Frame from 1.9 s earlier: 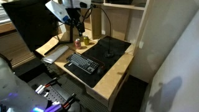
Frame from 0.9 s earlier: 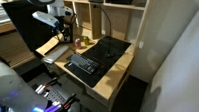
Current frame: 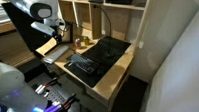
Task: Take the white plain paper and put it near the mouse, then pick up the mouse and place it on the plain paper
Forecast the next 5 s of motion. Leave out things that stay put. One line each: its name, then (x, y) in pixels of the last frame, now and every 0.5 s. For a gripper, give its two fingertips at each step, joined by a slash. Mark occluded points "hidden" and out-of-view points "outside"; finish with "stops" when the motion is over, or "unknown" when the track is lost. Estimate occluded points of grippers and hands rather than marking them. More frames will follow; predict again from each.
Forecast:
white paper: (56, 54) (56, 54) (56, 54) (56, 54) (56, 54) (56, 54) (56, 54) (55, 55) (52, 56) (55, 57) (57, 55)
gripper: (58, 44)/(48, 40) (57, 47)/(48, 43) (61, 47)/(53, 45) (62, 47)/(54, 45) (64, 48)/(56, 46) (68, 52)/(60, 50) (67, 51)/(60, 49) (65, 51)/(62, 50) (60, 50)/(60, 50) (60, 48)/(60, 48) (59, 45)/(59, 45)

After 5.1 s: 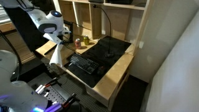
white paper: (57, 55) (63, 52) (69, 49) (73, 48) (80, 45) (98, 47) (123, 54) (114, 67) (108, 60) (109, 58) (110, 56)
gripper: (60, 44)/(60, 44) (63, 36)/(63, 36) (74, 37)/(74, 37) (82, 39)/(82, 39) (83, 35)/(83, 35) (106, 41)/(106, 41) (129, 45)/(129, 45) (119, 57)/(119, 56) (115, 52)/(115, 51) (120, 47)/(120, 47) (115, 44)/(116, 44)

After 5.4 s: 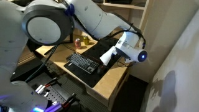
white paper: (111, 54) (113, 57) (114, 60) (115, 61) (115, 61) (114, 58) (114, 59) (112, 61) stops
gripper: (118, 49)/(118, 49) (119, 57)/(119, 56) (122, 59)/(122, 59) (122, 63)/(122, 62) (127, 63)/(127, 63) (122, 57)/(122, 57) (121, 59)/(121, 59) (121, 66)/(122, 64) (126, 63)/(126, 57) (126, 66)/(126, 58) (116, 63)/(115, 56)

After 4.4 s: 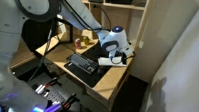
gripper: (126, 64)/(126, 56) (118, 65)/(117, 57) (111, 63)/(109, 55) (108, 65)/(105, 58) (108, 71)/(101, 65) (106, 71)/(99, 66) (107, 71)/(98, 69) (106, 70)/(97, 68) (105, 71)/(97, 69) (104, 70)/(98, 68) (107, 73)/(100, 72)

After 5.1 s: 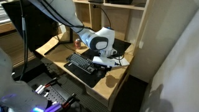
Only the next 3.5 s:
black computer mouse: (101, 73) (98, 71) (100, 63) (104, 59) (108, 60) (111, 61) (111, 62) (111, 63)
gripper: (106, 74)/(98, 72) (102, 72)/(94, 71) (104, 63)/(98, 60) (104, 61)/(98, 58) (111, 58)/(106, 54) (112, 64)/(108, 60) (112, 67)/(109, 63) (113, 67)/(108, 61)

